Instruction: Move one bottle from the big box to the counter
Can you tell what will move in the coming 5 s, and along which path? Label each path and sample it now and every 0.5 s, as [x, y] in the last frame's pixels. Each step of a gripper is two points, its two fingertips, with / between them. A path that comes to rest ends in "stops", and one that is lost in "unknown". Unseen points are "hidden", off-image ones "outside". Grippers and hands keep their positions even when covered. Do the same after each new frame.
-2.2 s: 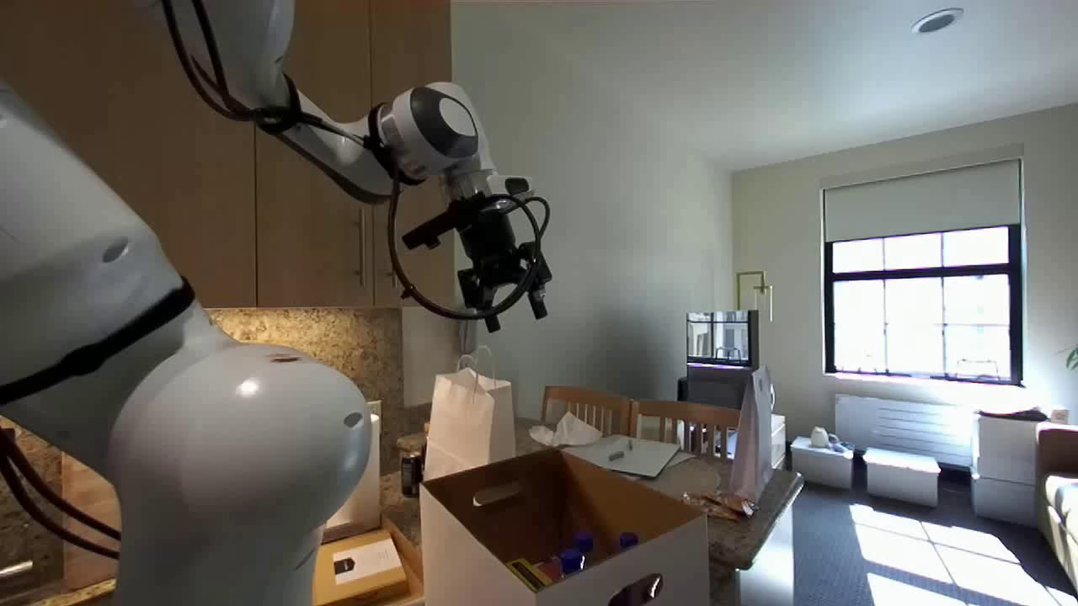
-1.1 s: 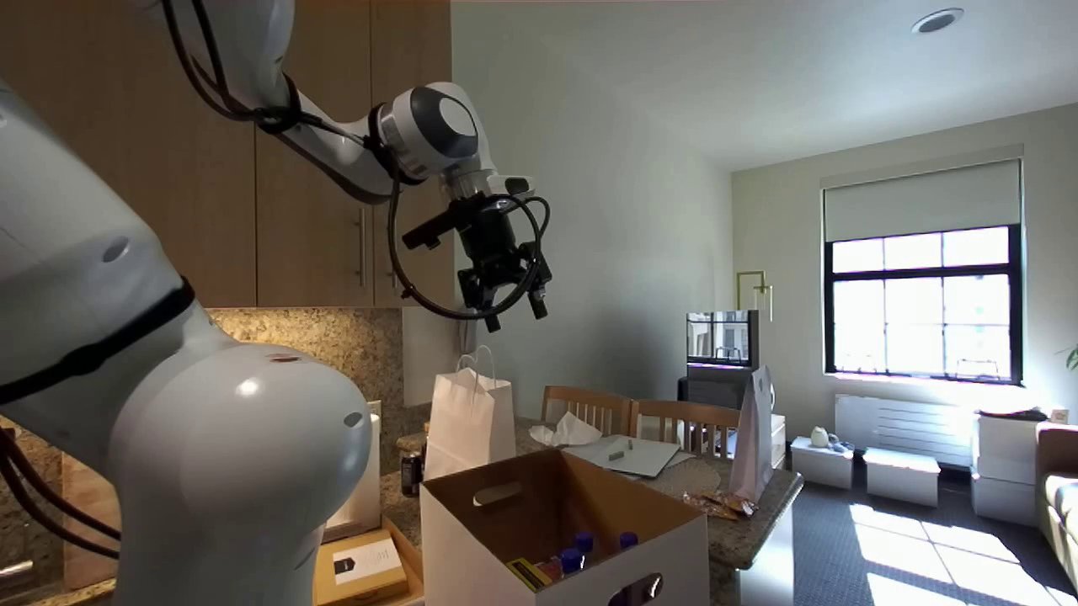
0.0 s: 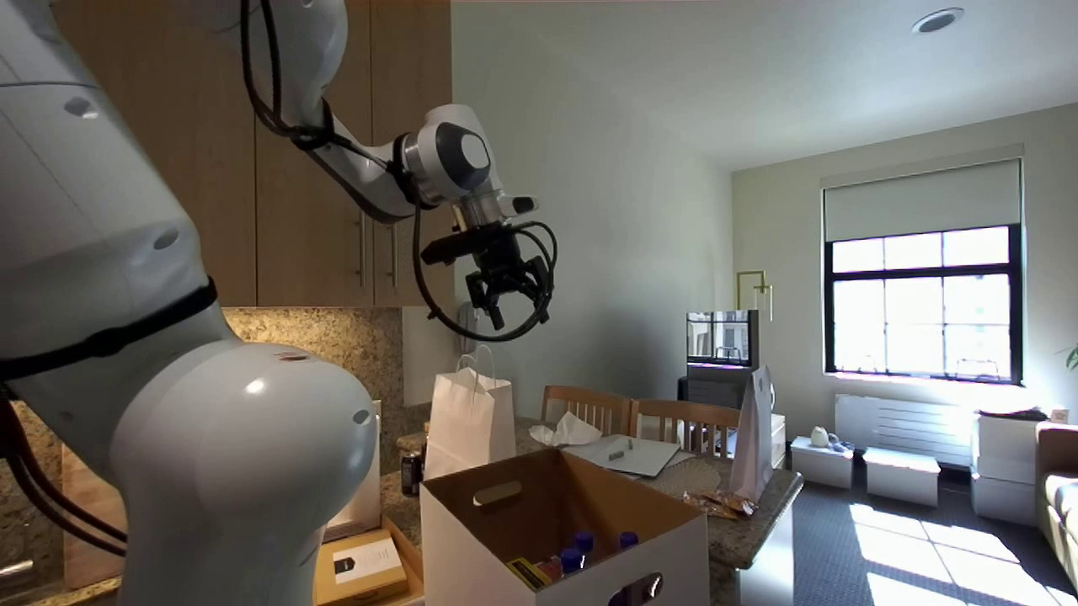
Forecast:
gripper: [543, 322]/[502, 329] [541, 365]/[502, 366] [535, 382]/[496, 376] [570, 432]/[534, 419] [569, 472]/[533, 459] [576, 498]/[541, 483] [590, 531]/[558, 513] [603, 545]/[572, 525] [598, 556]/[573, 539] [595, 553]/[584, 545] [591, 548]/[589, 547]

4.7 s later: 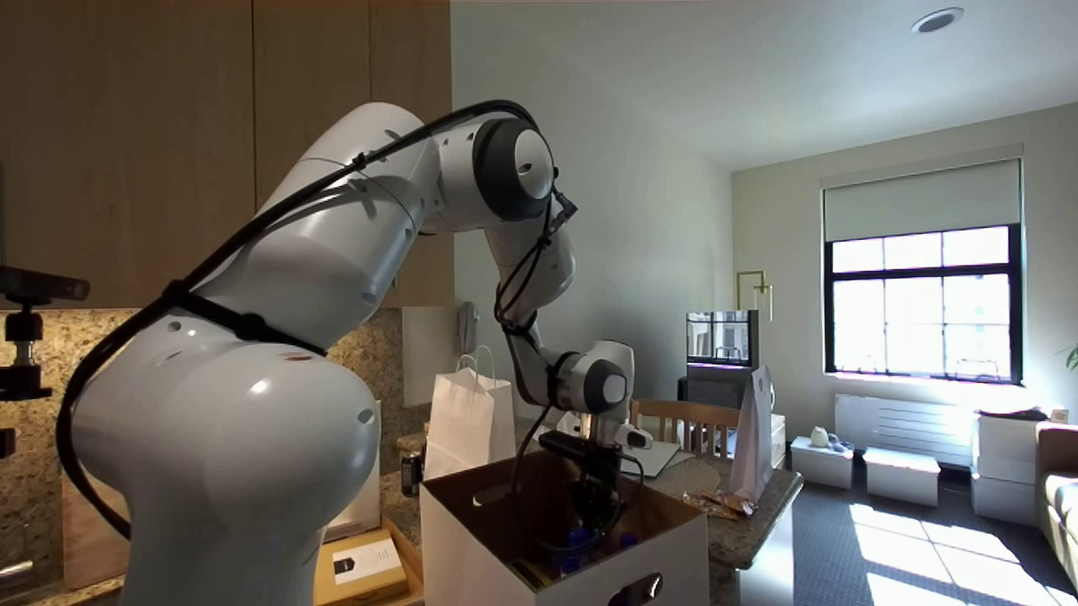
clear bottle with blue cap: [584, 586] [584, 586] [584, 586] [583, 585] [582, 583] [582, 568] [580, 505] [542, 419] [493, 380] [451, 382] [422, 400]
gripper: [594, 550]/[587, 545] [593, 549]/[587, 546] [597, 557]/[576, 543] [588, 564]/[565, 549] [584, 552]/[573, 545] [587, 541]/[574, 535] [586, 468]/[570, 466] [543, 377]/[527, 379] [494, 334]/[476, 337] [451, 359]/[434, 362] [421, 356]/[404, 359]

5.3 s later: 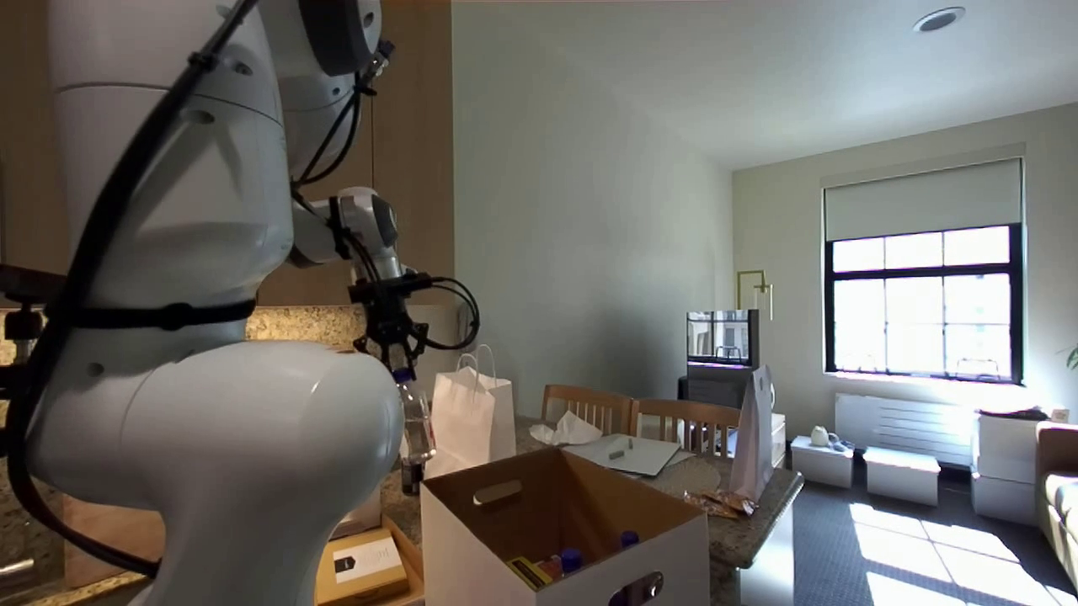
clear bottle with blue cap: [413, 419] [419, 407] [425, 395] [422, 401] [418, 409] [410, 423] [386, 463] [341, 512] [349, 514] [358, 515] [366, 517]
gripper: [413, 381]/[396, 387] [410, 389]/[394, 394] [430, 355]/[413, 359] [423, 368]/[406, 371] [417, 374]/[402, 379] [412, 378]/[398, 383] [389, 428]/[374, 431] [362, 472]/[348, 473] [367, 458]/[354, 460] [371, 461]/[358, 464] [379, 474]/[365, 477]

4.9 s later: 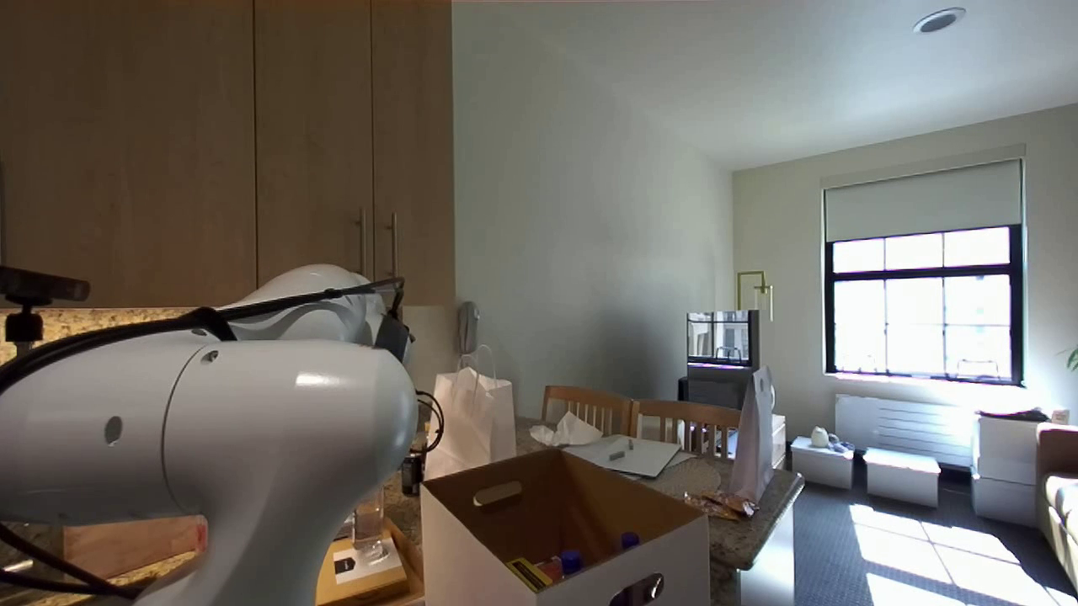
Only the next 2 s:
gripper: [379, 473]/[365, 476] [384, 470]/[362, 475] [394, 444]/[358, 454] [413, 404]/[378, 413] [442, 362]/[407, 369]

